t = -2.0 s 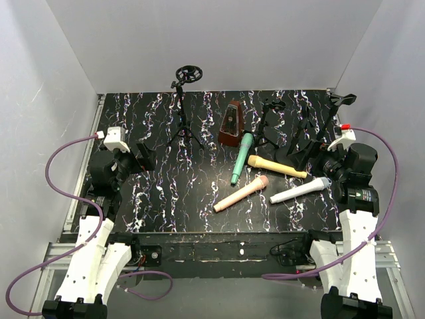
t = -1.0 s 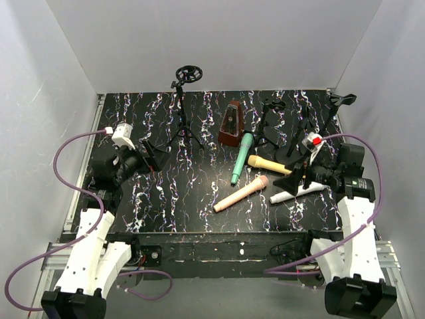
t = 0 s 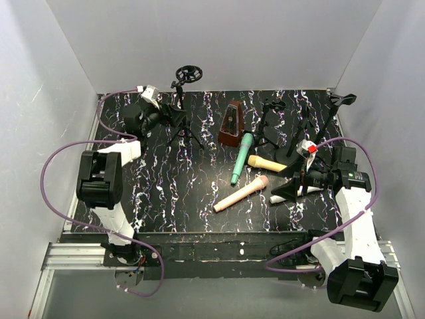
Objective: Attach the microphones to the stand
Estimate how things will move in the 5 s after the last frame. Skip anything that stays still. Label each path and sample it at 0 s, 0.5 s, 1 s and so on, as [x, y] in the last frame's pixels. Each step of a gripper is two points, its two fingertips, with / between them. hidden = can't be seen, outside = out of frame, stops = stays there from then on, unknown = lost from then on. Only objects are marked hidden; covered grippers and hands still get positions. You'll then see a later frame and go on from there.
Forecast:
black tripod stand with ring mount: [185, 108] [187, 108] [184, 130] [182, 157] stops
robot's left gripper: [176, 106]/[187, 112] [192, 96]/[192, 96] [193, 119]/[194, 120] [191, 147]/[192, 147] [177, 146]/[189, 163] [161, 155]/[178, 166] [168, 171]/[180, 189] [181, 171]/[189, 191] [227, 193]/[233, 218] [240, 192]/[251, 212] [248, 183]/[261, 201]

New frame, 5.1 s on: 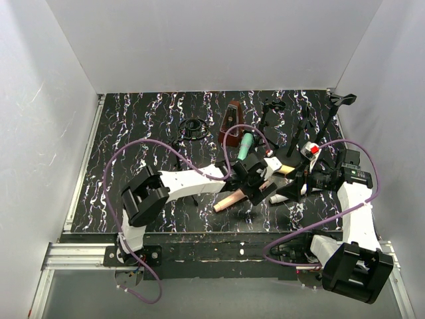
pink microphone: [241, 193] [241, 193] [241, 195] [239, 184] [219, 119] [202, 87] [196, 88] [192, 94] [192, 111] [192, 129] [192, 134]
robot's left gripper: [248, 180]/[262, 198] [249, 184]/[258, 195] [251, 190]/[255, 195] [250, 179]/[255, 184] [211, 92]/[218, 98] [199, 66]/[207, 70] [196, 75]/[203, 78] [193, 82]/[200, 85] [193, 99]/[205, 106] [175, 109]/[196, 122] [159, 145]/[180, 160]

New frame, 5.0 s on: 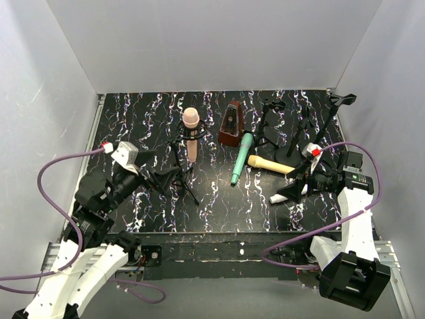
black tripod stand with ring mount: [181, 160] [181, 160] [181, 160] [181, 160] [181, 160] [181, 160] [180, 158] [173, 146] [165, 133] [151, 117] [137, 105]
pink microphone: [192, 134] [192, 134] [192, 134] [192, 134] [192, 134] [192, 134] [190, 132] [180, 119] [169, 106] [152, 90] [138, 78]
robot's left gripper: [160, 152]/[179, 167] [165, 166]/[183, 180] [168, 165]/[185, 181] [171, 165]/[188, 184] [171, 162]/[188, 181] [173, 152]/[192, 166] [178, 148]/[190, 158] [184, 151]/[186, 152] [180, 138]/[180, 139] [142, 98]/[143, 99] [136, 93]/[137, 94]

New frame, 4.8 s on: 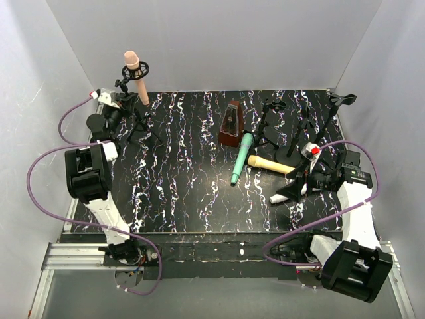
robot's left gripper: [135, 93]/[136, 94] [137, 95]/[138, 95] [135, 94]/[138, 96] [128, 94]/[143, 101] [108, 98]/[129, 100] [116, 121]/[134, 118] [156, 146]/[172, 146] [164, 157]/[180, 161] stops
robot's right gripper: [277, 191]/[285, 176] [277, 192]/[285, 178] [277, 192]/[285, 178] [277, 192]/[285, 178] [277, 193]/[285, 178] [277, 193]/[286, 177] [282, 184]/[294, 168] [286, 180]/[301, 165] [294, 165]/[313, 150] [302, 142]/[323, 132] [311, 122]/[330, 115]

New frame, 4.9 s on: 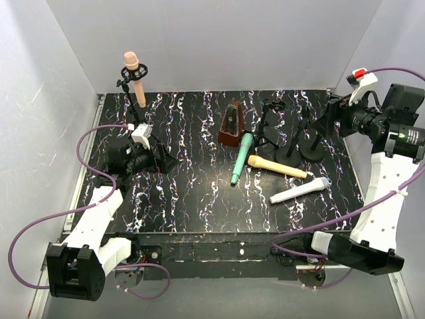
black round-base microphone stand: [294, 138] [294, 138] [294, 138] [295, 138] [295, 136] [290, 145] [266, 172] [241, 188] [230, 182] [229, 186] [228, 187]
robot's left gripper: [163, 158]/[180, 161] [164, 159]/[180, 162] [164, 159]/[180, 163] [164, 160]/[180, 163] [164, 160]/[180, 163] [164, 160]/[180, 164] [164, 160]/[180, 164] [160, 157]/[177, 161] [149, 152]/[169, 155] stops
robot's right gripper: [311, 124]/[331, 116] [301, 116]/[317, 109] [299, 114]/[315, 108] [303, 111]/[307, 110] [304, 107]/[308, 105] [299, 118]/[302, 115] [267, 151]/[268, 147] [239, 162]/[238, 158] [224, 158]/[224, 154] [224, 162]/[223, 158] [231, 173]/[229, 154]

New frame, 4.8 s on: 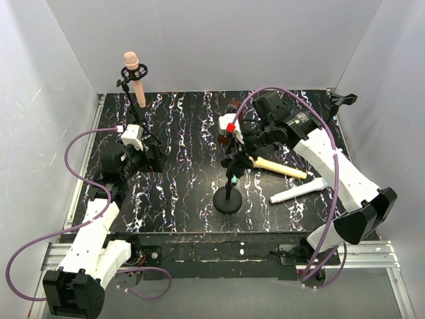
robot's left gripper: [148, 152]/[168, 156] [149, 153]/[169, 156] [150, 153]/[170, 157] [151, 152]/[171, 157] [151, 151]/[171, 156] [152, 151]/[171, 157] [152, 151]/[171, 157] [153, 151]/[172, 157] [153, 151]/[172, 157] [154, 151]/[173, 157] [159, 153]/[176, 157]
robot's right gripper: [228, 170]/[226, 154] [244, 174]/[241, 153] [264, 177]/[264, 156] [272, 182]/[278, 165] [275, 178]/[283, 164] [281, 181]/[286, 165] [280, 174]/[284, 160] [277, 177]/[279, 164] [277, 177]/[278, 169] [277, 174]/[279, 167] [277, 170]/[280, 162]

